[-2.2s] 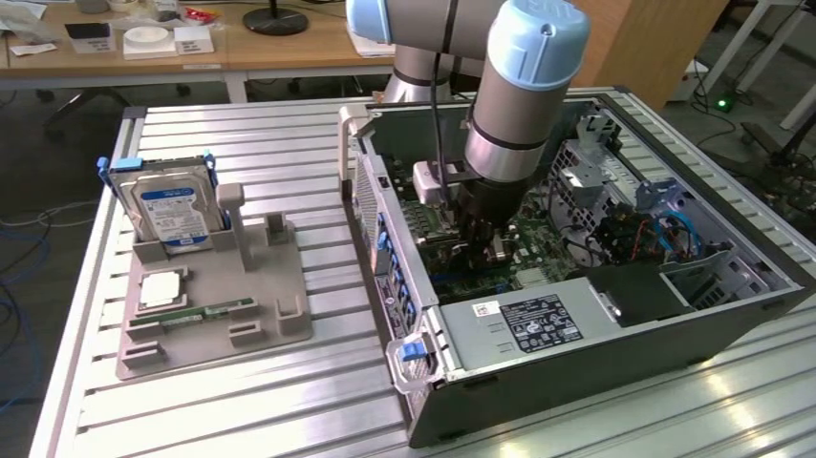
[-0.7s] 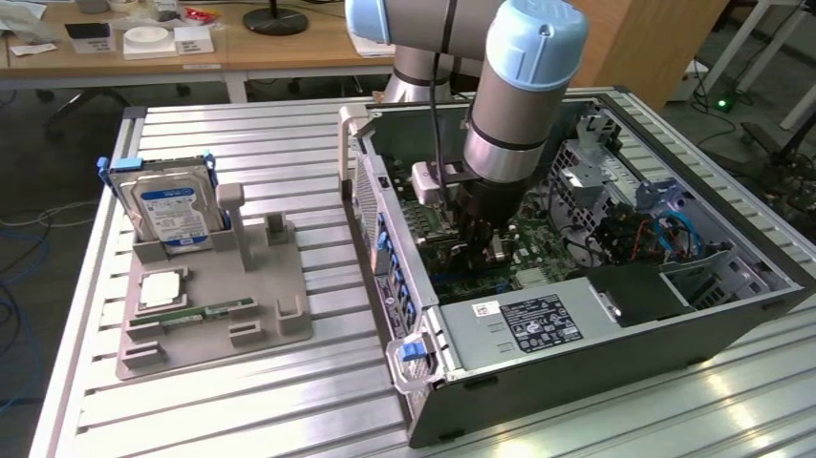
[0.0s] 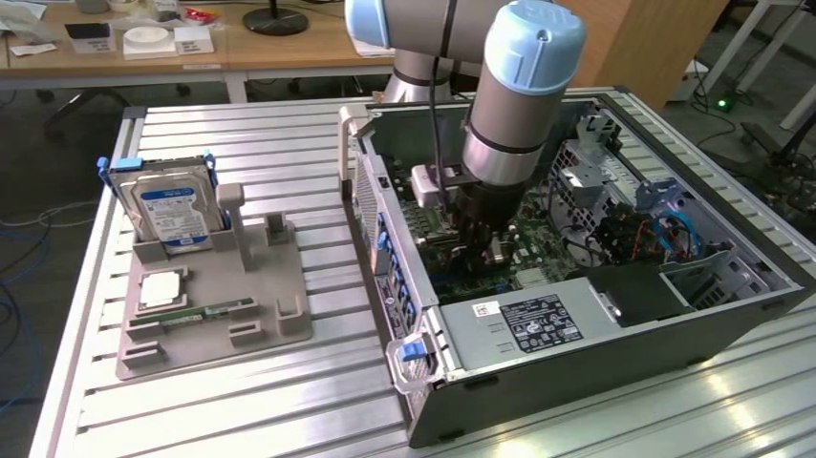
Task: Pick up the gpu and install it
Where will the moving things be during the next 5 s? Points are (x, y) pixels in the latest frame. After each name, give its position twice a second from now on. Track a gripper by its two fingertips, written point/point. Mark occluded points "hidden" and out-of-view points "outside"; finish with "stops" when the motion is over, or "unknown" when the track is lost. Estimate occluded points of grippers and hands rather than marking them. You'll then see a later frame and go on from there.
gripper: (462, 263)/(467, 274) (462, 264)/(466, 275) (462, 264)/(466, 275) (462, 264)/(466, 275) (461, 261)/(467, 276) (463, 256)/(469, 271) (465, 248)/(472, 263) (467, 242)/(474, 257) (470, 235)/(476, 250) stops

